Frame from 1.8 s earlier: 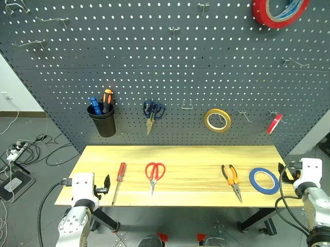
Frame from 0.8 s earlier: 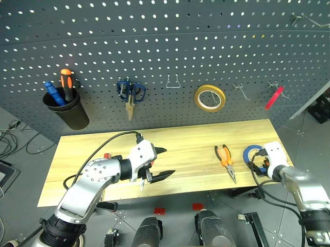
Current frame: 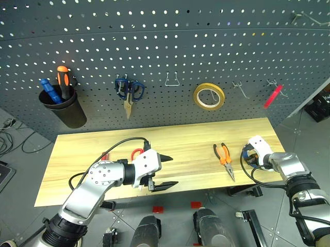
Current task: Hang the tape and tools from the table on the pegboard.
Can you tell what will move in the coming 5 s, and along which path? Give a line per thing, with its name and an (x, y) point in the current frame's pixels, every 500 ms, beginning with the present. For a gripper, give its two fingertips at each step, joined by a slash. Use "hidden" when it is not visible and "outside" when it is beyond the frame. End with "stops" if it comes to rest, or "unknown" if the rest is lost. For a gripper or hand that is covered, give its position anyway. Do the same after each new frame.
blue tape roll: (256, 158) (257, 148) (252, 105) (243, 96) (239, 95) (235, 95) (232, 95) (231, 95) (235, 94) stops
orange-handled pliers: (224, 160) (223, 159) (223, 159) (223, 159) (223, 158) (222, 158) (219, 157) (197, 122) (169, 59) (160, 42) (163, 59)
left gripper: (173, 159)/(179, 182) (169, 137)/(180, 156) (171, 130)/(183, 149) (165, 137)/(176, 156) (152, 157)/(159, 178) (147, 168)/(151, 190) (148, 163)/(153, 184) (138, 142)/(149, 158) (131, 122)/(147, 136) (128, 115)/(146, 128) (128, 116)/(146, 129)
right gripper: (247, 160)/(258, 156) (247, 158)/(253, 157) (239, 118)/(245, 116) (229, 136)/(248, 132) (219, 155)/(241, 151) (214, 160)/(229, 157) (214, 160)/(222, 158) (196, 129)/(201, 127) (169, 72)/(175, 70) (160, 56)/(166, 55) (162, 71)/(168, 70)

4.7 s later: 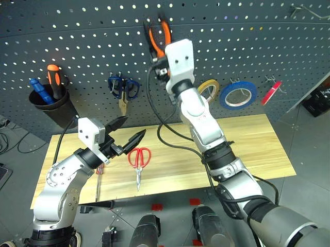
blue tape roll: (238, 95) (236, 96) (235, 95) (241, 95) (241, 96) (241, 97) (244, 97) stops
orange-handled pliers: (160, 48) (164, 66) (170, 74) (173, 74) (174, 74) (176, 74) (179, 74) stops
red scissors: (139, 164) (140, 164) (139, 164) (140, 164) (141, 163) (141, 161) (136, 150) (131, 127) (125, 107) (127, 101) (127, 102)
red-handled screwdriver: (99, 174) (100, 173) (100, 173) hidden (101, 172) (103, 171) (104, 170) (104, 170) (104, 170) (105, 170) hidden
left gripper: (128, 116)/(146, 129) (127, 116)/(145, 129) (121, 126)/(140, 132) (114, 161)/(138, 164) (127, 174)/(145, 176) (135, 170)/(140, 171) (129, 161)/(134, 162) (122, 138)/(127, 139) (116, 120)/(121, 121) (118, 113)/(123, 115) (120, 115)/(125, 117)
right gripper: (160, 61)/(167, 60) (163, 78)/(170, 76) (155, 113)/(180, 107) (159, 153)/(174, 136) (164, 170)/(177, 150) (168, 167)/(182, 148) (169, 158)/(182, 135) (165, 158)/(176, 131) (158, 150)/(169, 120) (151, 143)/(164, 112) (148, 139)/(162, 108)

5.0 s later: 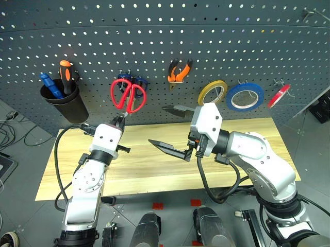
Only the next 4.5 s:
blue tape roll: (245, 97) (242, 97) (242, 97) (246, 95) (245, 94) (246, 94) (247, 101) (246, 104) (245, 105) (242, 105)
orange-handled pliers: (179, 74) (178, 74) (179, 74) (178, 71) (176, 70) (178, 69) (185, 76) (185, 79) (183, 79) (181, 82)
red scissors: (127, 102) (129, 104) (128, 96) (129, 94) (126, 94) (127, 92) (137, 95) (137, 98) (136, 98) (136, 100)
red-handled screwdriver: hidden hidden (104, 169) (102, 169) (100, 168) (76, 157) (56, 109) (30, 45) (49, 59) (70, 87)
left gripper: (120, 115)/(125, 117) (119, 117)/(129, 120) (77, 156)/(104, 156) (85, 163)/(106, 163) (93, 163)/(102, 162) (74, 154)/(80, 154) (53, 104)/(61, 104) (27, 44)/(36, 43) (39, 51)/(51, 50) (34, 65)/(60, 65)
right gripper: (148, 139)/(162, 108) (148, 139)/(162, 108) (160, 155)/(174, 133) (155, 162)/(168, 140) (151, 163)/(162, 138) (142, 162)/(153, 131) (144, 152)/(151, 117) (144, 131)/(153, 97) (149, 125)/(156, 89) (150, 127)/(157, 91)

